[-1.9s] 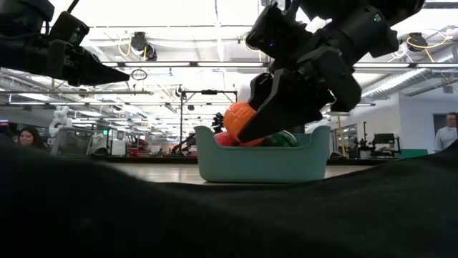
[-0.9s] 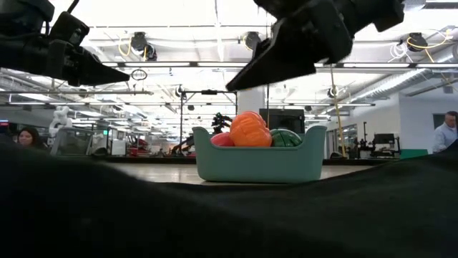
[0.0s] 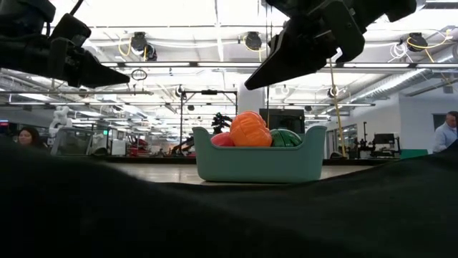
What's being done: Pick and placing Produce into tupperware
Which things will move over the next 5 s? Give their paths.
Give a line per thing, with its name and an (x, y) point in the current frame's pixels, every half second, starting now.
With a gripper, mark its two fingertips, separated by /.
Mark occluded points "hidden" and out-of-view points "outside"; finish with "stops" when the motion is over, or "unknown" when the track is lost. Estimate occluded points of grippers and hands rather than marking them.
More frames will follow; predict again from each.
robot's left gripper: (130, 79)/(130, 79) (138, 83)/(138, 83) (139, 80)/(139, 79) (161, 94)/(160, 94) (193, 117)/(193, 117) (208, 137)/(207, 136) (221, 143)/(220, 143) (220, 143)/(220, 143) (220, 116)/(219, 116) (175, 77)/(175, 77) (155, 56)/(155, 56)
robot's right gripper: (249, 88)/(249, 87) (260, 69)/(260, 69) (311, 65)/(311, 65) (315, 76)/(315, 76) (316, 79)/(316, 79) (316, 82)/(316, 82) (317, 84)/(317, 84) (317, 84)/(317, 84) (317, 83)/(317, 83) (319, 62)/(319, 62) (328, 47)/(328, 47)

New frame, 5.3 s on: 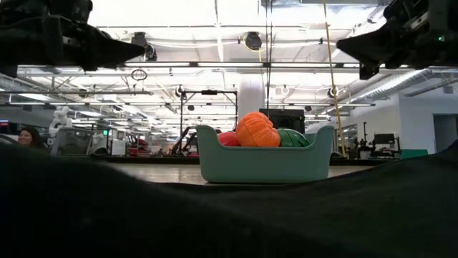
robot's left gripper: (146, 49)/(146, 49) (130, 33)/(130, 33) (109, 39)/(109, 39) (106, 32)/(106, 32) (108, 40)/(108, 40) (109, 41)/(109, 41) (107, 35)/(107, 35) (112, 43)/(112, 43) (110, 47)/(110, 47) stops
robot's right gripper: (335, 45)/(335, 45) (350, 28)/(350, 28) (359, 22)/(359, 22) (364, 24)/(364, 24) (367, 22)/(366, 22) (364, 31)/(364, 31) (360, 42)/(360, 42) (359, 49)/(359, 49) stops

